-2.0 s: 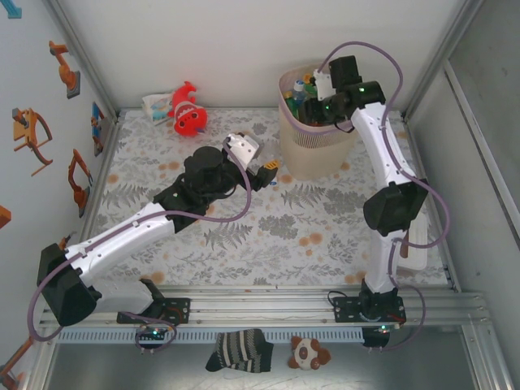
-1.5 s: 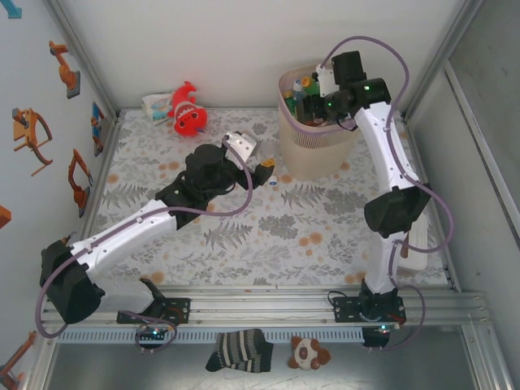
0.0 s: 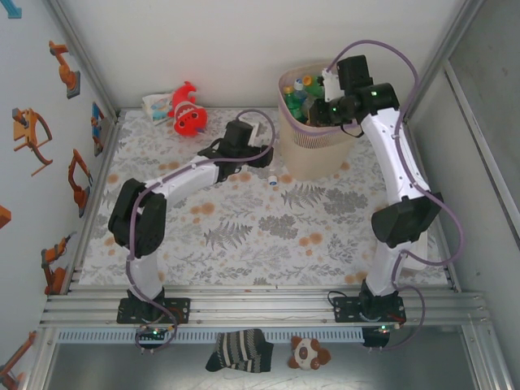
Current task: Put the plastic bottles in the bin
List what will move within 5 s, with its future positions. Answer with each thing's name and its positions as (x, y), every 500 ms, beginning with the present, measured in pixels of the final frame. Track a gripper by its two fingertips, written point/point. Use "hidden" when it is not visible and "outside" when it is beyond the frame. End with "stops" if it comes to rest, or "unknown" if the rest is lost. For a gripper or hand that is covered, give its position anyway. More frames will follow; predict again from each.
clear plastic bottle: (272, 160) (272, 160) hidden hidden hidden (257, 146) (274, 121) (287, 122) (289, 118) (300, 107) (320, 93)
robot's left gripper: (248, 147)/(269, 152) (251, 151)/(274, 152) (257, 167)/(278, 169) (255, 170)/(272, 172) (250, 167)/(266, 169) (245, 146)/(261, 149) (264, 132)/(278, 142) (285, 131)/(296, 143) (285, 131)/(297, 143) (266, 127)/(284, 145) (238, 141)/(260, 157)
robot's right gripper: (311, 118)/(315, 118) (334, 106)/(339, 106) (340, 108)/(346, 108) (339, 111)/(345, 111) (336, 114)/(341, 113) (324, 112)/(334, 112) (297, 116)/(312, 118) (290, 114)/(302, 117) (291, 113)/(302, 115) (305, 93)/(317, 97) (338, 76)/(349, 85)

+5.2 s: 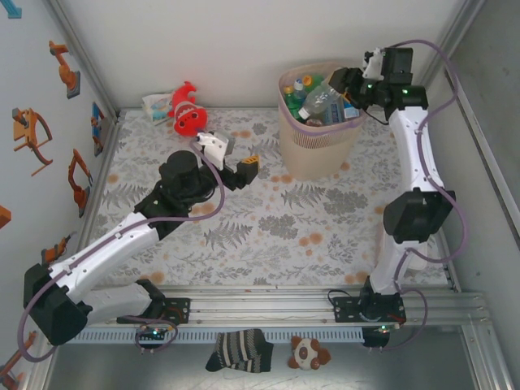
clear plastic bottle: (322, 96) (323, 104) (323, 105) (314, 107) (308, 107) stops
robot's left gripper: (235, 142)/(257, 158) (231, 144)/(253, 160) (229, 143)/(252, 159) (228, 145)/(251, 160) (228, 145)/(251, 161) (193, 149)/(224, 158) (149, 177)/(181, 177) (132, 192)/(162, 189) (139, 183)/(168, 182) (148, 184)/(175, 184) (147, 181)/(174, 180)
robot's right gripper: (329, 82)/(338, 91) (332, 83)/(348, 99) (339, 83)/(346, 89) (324, 97)/(328, 99) (334, 99)/(341, 102) (354, 102)/(370, 106) (361, 139)/(387, 145) (361, 181)/(391, 188) (354, 182)/(382, 186) stops

